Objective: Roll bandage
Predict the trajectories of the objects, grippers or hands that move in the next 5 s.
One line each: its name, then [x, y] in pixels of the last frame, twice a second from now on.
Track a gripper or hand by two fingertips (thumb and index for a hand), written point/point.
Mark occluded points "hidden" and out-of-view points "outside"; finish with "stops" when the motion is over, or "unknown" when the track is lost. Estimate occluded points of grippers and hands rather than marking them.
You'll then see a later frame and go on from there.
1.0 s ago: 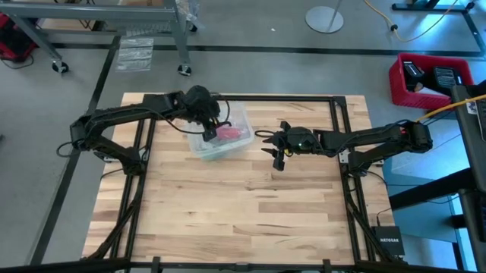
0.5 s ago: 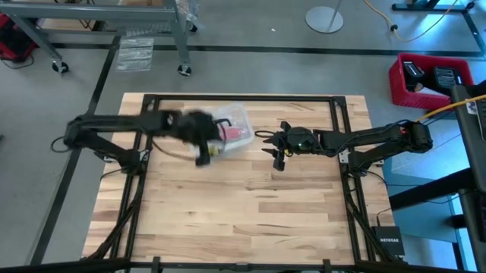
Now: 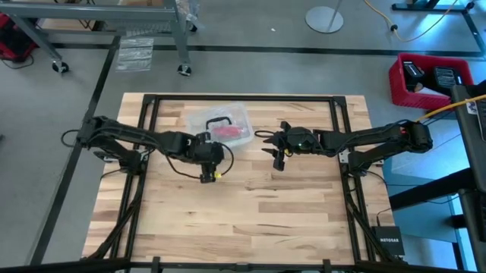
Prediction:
clear plastic box with black handle: [220, 131] [220, 121] [220, 111] [220, 105] stops
robot's left gripper: [216, 155]/[217, 164] [217, 134]/[219, 143] [216, 123]/[218, 132] [213, 126]/[216, 135] [217, 129]/[217, 134] [200, 129]/[200, 130] [197, 134]/[197, 134] [191, 135]/[191, 135] [187, 137]/[187, 138] stops
robot's right gripper: [262, 149]/[264, 142] [262, 150]/[264, 143] [262, 150]/[264, 143] [262, 150]/[264, 143] [267, 139]/[269, 134] [290, 134]/[291, 133] [303, 132]/[303, 131] [304, 137]/[305, 136] [304, 137]/[305, 136] [301, 140]/[302, 138] [301, 140]/[302, 139]

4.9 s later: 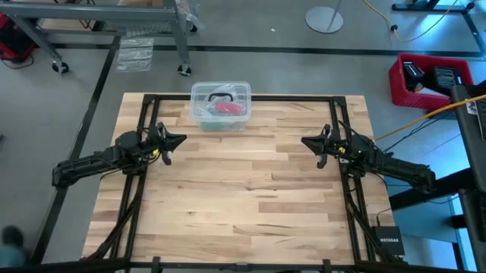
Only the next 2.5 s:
hand on the left: outside outside outside [9, 18]/[12, 13] [72, 35]/[77, 34] [150, 57]/[157, 61]
hand on the right: outside outside outside [24, 20]/[27, 14] [77, 40]/[83, 41] [143, 64]/[153, 75]

